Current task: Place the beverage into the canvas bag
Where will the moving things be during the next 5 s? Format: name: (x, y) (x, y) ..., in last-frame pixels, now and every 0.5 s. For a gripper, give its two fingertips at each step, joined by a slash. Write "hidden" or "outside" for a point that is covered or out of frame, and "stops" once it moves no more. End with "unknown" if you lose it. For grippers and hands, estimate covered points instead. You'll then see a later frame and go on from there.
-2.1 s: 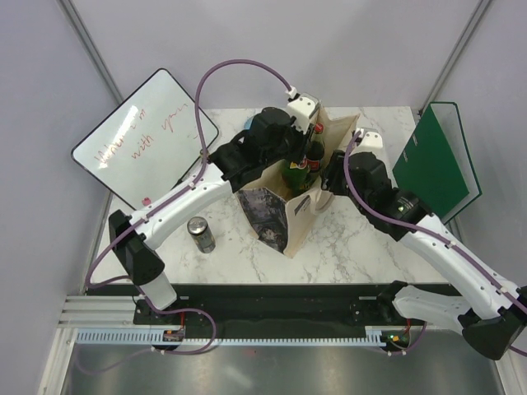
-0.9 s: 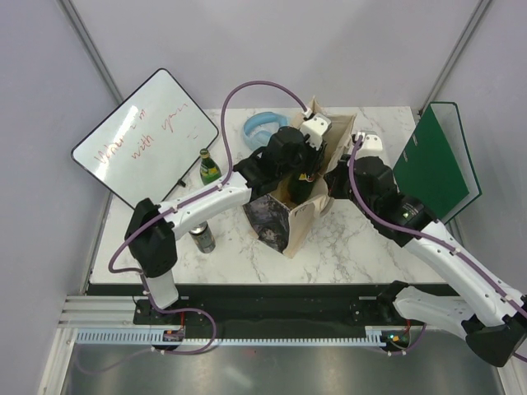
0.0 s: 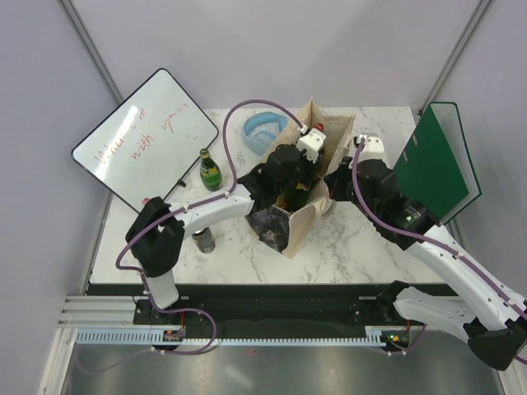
green glass bottle: (299, 191) (298, 190) (300, 184) stops
robot's left gripper: (313, 159)/(320, 164) (305, 165)/(312, 171) (299, 152)/(314, 162) (292, 139)/(312, 150) (237, 134)/(270, 145) (192, 142)/(219, 141) (199, 153)/(223, 152) (202, 158)/(218, 158) (204, 155)/(218, 155) (207, 150)/(219, 151) (209, 153)/(219, 153)
robot's right gripper: (327, 177)/(327, 177) (326, 177)/(326, 177) (325, 176)/(325, 176) (324, 176)/(325, 176) (317, 163)/(338, 163) (317, 162)/(342, 161) (320, 165)/(345, 162) (319, 164)/(345, 160) stops

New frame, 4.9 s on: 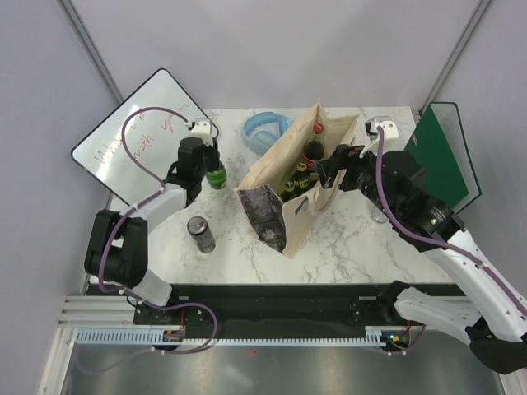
green glass bottle: (214, 170) (214, 169) (215, 176) (216, 179) (223, 165) (236, 138) (255, 132) (270, 144) (286, 163) (289, 167) (289, 162)
robot's left gripper: (209, 153)/(218, 154) (209, 153)/(218, 154) (210, 162)/(219, 163) (212, 164)/(220, 165) (220, 143)/(229, 145) (237, 108)/(246, 113) (262, 93)/(272, 99) (279, 106)/(288, 113) (294, 131)/(302, 137) (297, 134)/(305, 139) (297, 129)/(305, 135)
robot's right gripper: (316, 162)/(341, 159) (315, 163)/(341, 159) (314, 167)/(339, 163) (316, 169)/(340, 166) (313, 179)/(337, 177) (314, 184)/(337, 182) (312, 185)/(335, 183) (317, 183)/(325, 182) (321, 182)/(321, 182) stops

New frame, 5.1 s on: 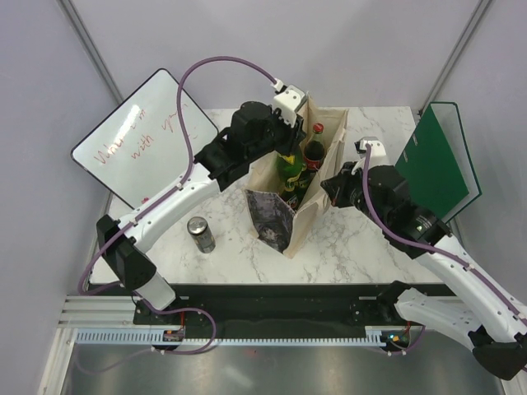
green glass bottle: (289, 161) (290, 157) (285, 154) (281, 167) (278, 175) (278, 180) (278, 182) (278, 183) (285, 188) stops
robot's left gripper: (297, 127)/(305, 133) (298, 124)/(306, 130) (294, 123)/(302, 129) (291, 142)/(299, 148) (285, 151)/(293, 156) (282, 157)/(290, 162) (281, 160)/(288, 165) (281, 163)/(289, 167) (281, 162)/(291, 167) (281, 140)/(298, 150) (261, 136)/(282, 147)
robot's right gripper: (323, 182)/(323, 182) (324, 183)/(324, 183) (323, 183)/(323, 183) (323, 183)/(323, 183) (323, 183)/(323, 183) (323, 184)/(323, 184) (322, 184)/(322, 184) (322, 183)/(322, 183) (321, 183)/(321, 183) (323, 182)/(324, 182) (326, 173)/(342, 173)

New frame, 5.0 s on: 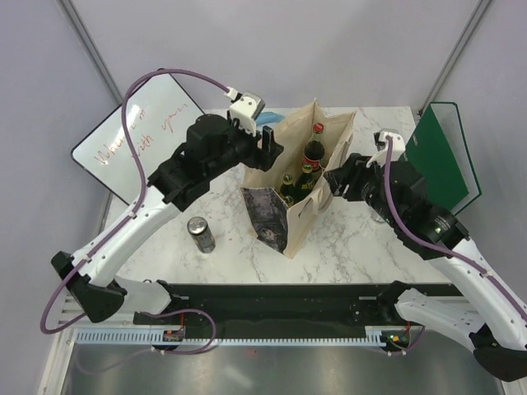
blue and silver can: (385, 207) (385, 207) (385, 208) (387, 208) (389, 208) (391, 206) (400, 155) (360, 120) (323, 128) (331, 142) (325, 158)
robot's left gripper: (261, 136)/(282, 147) (220, 167)/(248, 183) (199, 195)/(226, 213) (187, 194)/(216, 208) stops
robot's right gripper: (326, 173)/(342, 173) (359, 172)/(391, 183) (385, 196)/(412, 210) (379, 202)/(399, 210) (384, 202)/(404, 209) (387, 200)/(404, 206) (405, 141)/(425, 149) (392, 81)/(414, 85) (329, 120)/(349, 120) (330, 130)/(351, 129) (321, 145)/(341, 143)

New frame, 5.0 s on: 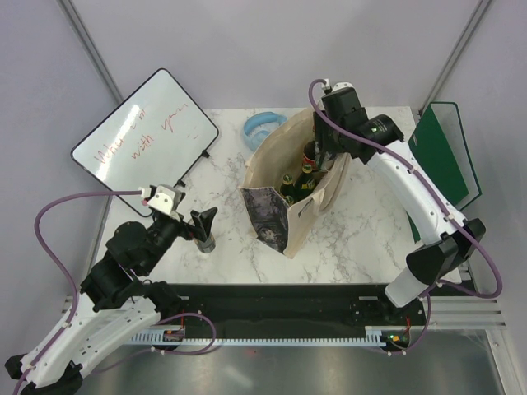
blue and silver can: (325, 158) (325, 172) (324, 181) (324, 182) (324, 184) (324, 192) (324, 193) hidden (324, 193) stops
robot's left gripper: (186, 193)/(216, 206) (186, 193)/(216, 206) (186, 193)/(216, 206) (186, 193)/(216, 206) (186, 193)/(216, 206) (186, 193)/(215, 206) (185, 189)/(215, 201) (145, 191)/(169, 212) (136, 201)/(156, 226) (141, 201)/(162, 225) (144, 200)/(165, 223)
robot's right gripper: (321, 145)/(341, 143) (319, 159)/(337, 157) (320, 171)/(338, 170) (320, 170)/(337, 169) (318, 169)/(337, 168) (317, 156)/(338, 155) (286, 137)/(310, 133) (210, 177)/(231, 163) (184, 207)/(202, 192) (184, 226)/(201, 210) (191, 233)/(205, 220)

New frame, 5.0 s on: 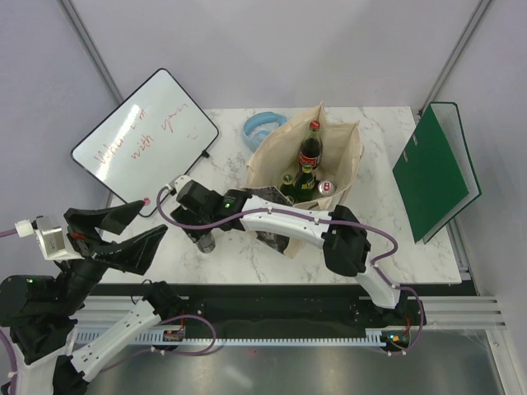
dark can with silver top: (201, 235) (208, 229) (233, 163) (275, 150) (304, 168) (306, 187) (306, 192) (306, 196) hidden (307, 193) (307, 193)
robot's left gripper: (144, 200)/(165, 222) (156, 200)/(179, 218) (164, 197)/(189, 211) (204, 200)/(231, 210) (229, 192)/(247, 202) (253, 194)/(257, 197) (260, 194)/(260, 194) (260, 194)/(260, 194) (260, 194)/(260, 194) (258, 195)/(259, 196) (226, 167)/(250, 187)
robot's right gripper: (191, 233)/(205, 220) (197, 225)/(212, 211) (227, 153)/(247, 144) (318, 104)/(344, 101) (301, 143)/(323, 137) (295, 165)/(314, 160) (297, 181)/(315, 176) (297, 189)/(314, 185) (297, 192)/(315, 188) (294, 166)/(323, 162) (332, 137)/(365, 136)

